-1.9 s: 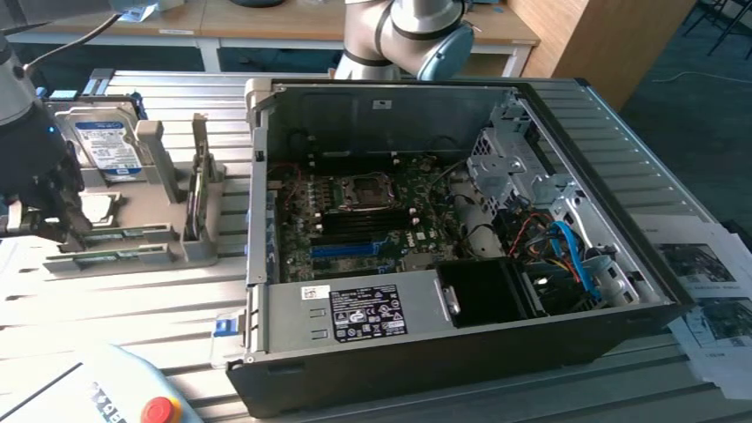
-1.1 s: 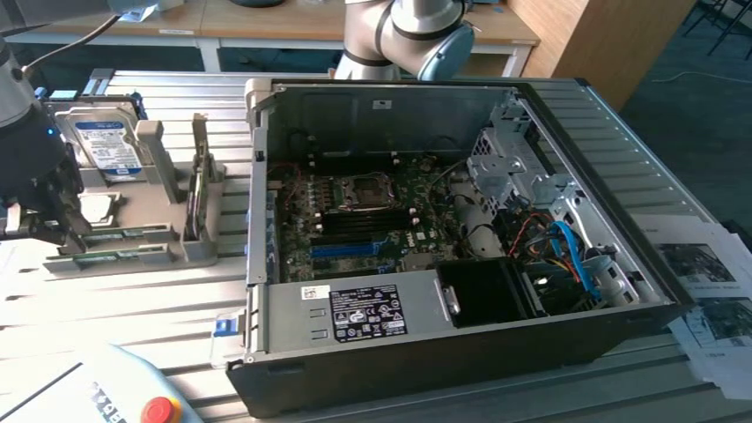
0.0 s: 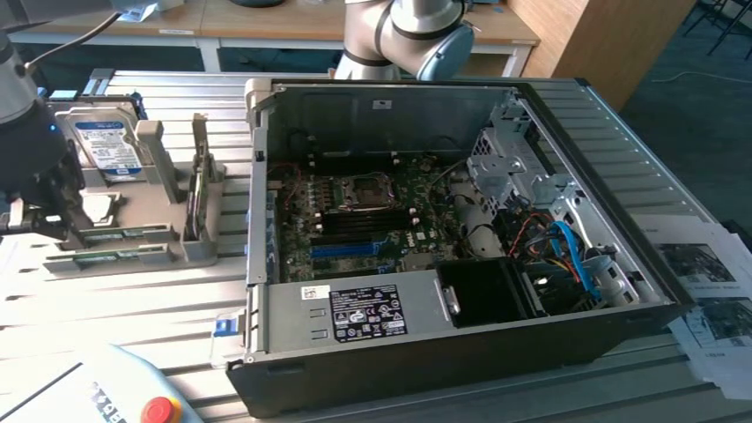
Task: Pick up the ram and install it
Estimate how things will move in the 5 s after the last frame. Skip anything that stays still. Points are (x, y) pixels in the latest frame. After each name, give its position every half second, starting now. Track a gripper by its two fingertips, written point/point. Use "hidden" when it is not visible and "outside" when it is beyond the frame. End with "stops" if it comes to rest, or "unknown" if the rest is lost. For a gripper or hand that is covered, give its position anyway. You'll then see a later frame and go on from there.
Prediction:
gripper: (97, 228)/(88, 244) (98, 228)/(89, 243) (99, 229)/(90, 245) (101, 233)/(92, 248) (101, 233)/(92, 249) (104, 234)/(95, 249) (109, 234)/(100, 249) (114, 234)/(106, 250) stops

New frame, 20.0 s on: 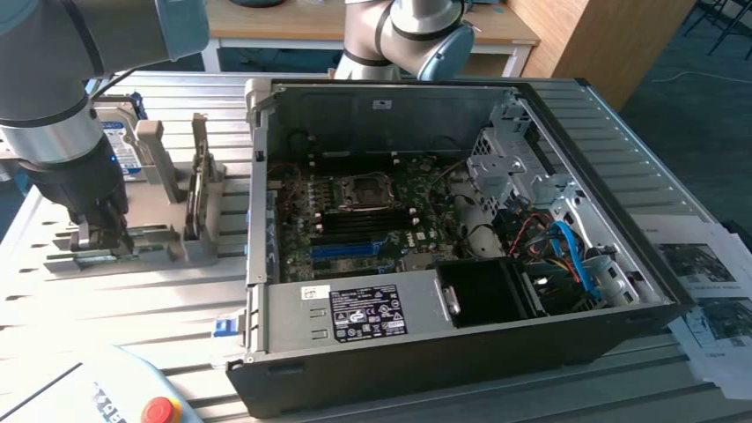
green RAM stick: (107, 255) (107, 255) (107, 255) (107, 255) (107, 255) (106, 253) (103, 249) (99, 245) (96, 241) (92, 236) (88, 231)
gripper: (136, 251)/(134, 256) (135, 253)/(134, 254) (135, 253)/(134, 254) (135, 253)/(134, 254) (135, 253)/(134, 254) (134, 252)/(133, 253) (131, 247)/(131, 248) (129, 243)/(128, 244) (126, 237)/(125, 239) (123, 231)/(122, 232) (119, 225)/(119, 226)

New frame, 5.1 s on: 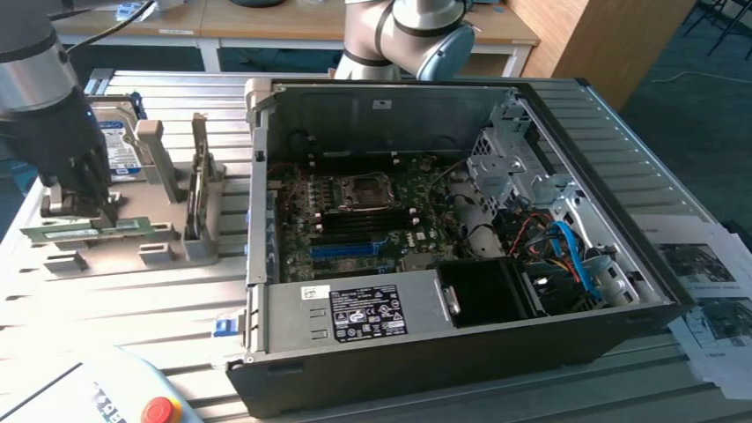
green RAM stick: (87, 230) (78, 218) (69, 207) (63, 201) (58, 195) (54, 189) (50, 182) (46, 176) (42, 170) (38, 166) (35, 162)
gripper: (119, 224)/(118, 225) (116, 219)/(115, 220) (106, 201)/(105, 202) (102, 194)/(101, 195) (99, 188)/(98, 189) (95, 181)/(94, 182) (91, 174)/(90, 175) (87, 167)/(87, 168) (84, 161)/(83, 162) (80, 154)/(79, 155) (79, 153)/(78, 154)

